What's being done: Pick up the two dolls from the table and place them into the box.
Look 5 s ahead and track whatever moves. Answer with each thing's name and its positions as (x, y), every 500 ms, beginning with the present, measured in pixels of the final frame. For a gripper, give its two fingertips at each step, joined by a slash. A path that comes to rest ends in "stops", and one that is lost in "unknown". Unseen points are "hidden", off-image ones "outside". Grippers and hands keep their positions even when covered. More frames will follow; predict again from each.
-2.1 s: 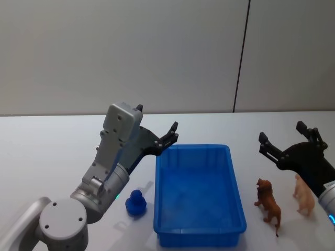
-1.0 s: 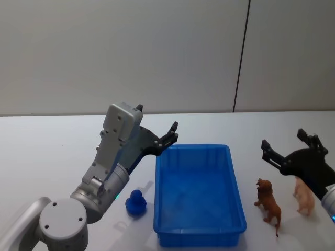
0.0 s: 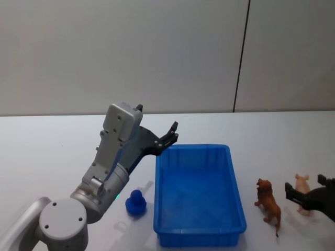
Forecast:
pink toy pig: (304, 195) (303, 194) (302, 193) (302, 188) (297, 169) (283, 140) (247, 132) (207, 161) (184, 204) (180, 216) (180, 216)
right gripper: (287, 184)/(320, 176) (288, 189)/(316, 183) (289, 195)/(312, 191) (292, 193)/(311, 190) (289, 175)/(307, 172) (275, 147)/(293, 142) (240, 140)/(259, 136) (204, 151)/(223, 143) (188, 159)/(209, 144) (197, 161)/(223, 145) (220, 167)/(247, 153)

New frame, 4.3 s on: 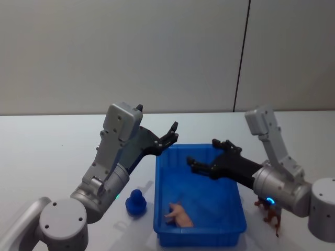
brown toy lion: (268, 202) (268, 202) (268, 202) (268, 202) (268, 202) (266, 189) (263, 172) (250, 165) (221, 172) (193, 180) (175, 185)
right gripper: (188, 158)/(214, 141) (211, 165)/(238, 150) (234, 171)/(261, 158) (248, 179)/(275, 168) (251, 187)/(274, 178) (252, 175)/(271, 167) (252, 157)/(268, 150) (244, 147)/(259, 140) (223, 146)/(243, 137) (203, 146)/(227, 134) (202, 147)/(228, 134)

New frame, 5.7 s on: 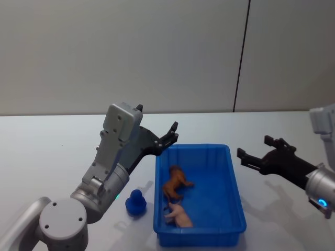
blue rubber duck: (136, 203) (136, 203) (136, 203) (136, 203) (136, 203) (136, 203) (136, 203) (135, 203) (133, 201) (132, 194) (134, 171)
left gripper: (140, 106)/(176, 123) (133, 112)/(169, 129) (120, 126)/(156, 143) (108, 152)/(143, 167) (109, 169)/(141, 184) (113, 176)/(143, 192) (117, 180)/(145, 196) (123, 183)/(145, 196) (129, 186)/(142, 193) (131, 181)/(140, 187) (133, 159)/(142, 164)
right gripper: (239, 151)/(266, 138) (247, 152)/(274, 139) (253, 153)/(280, 140) stops

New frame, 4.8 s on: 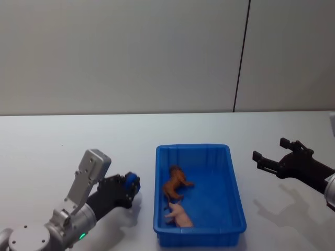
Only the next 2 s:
blue rubber duck: (130, 185) (139, 150) (165, 145) (202, 191) (220, 222)
left gripper: (130, 173)/(139, 178) (139, 139)/(147, 143) (164, 132)/(174, 139) (176, 128)/(194, 141) (176, 125)/(203, 144)

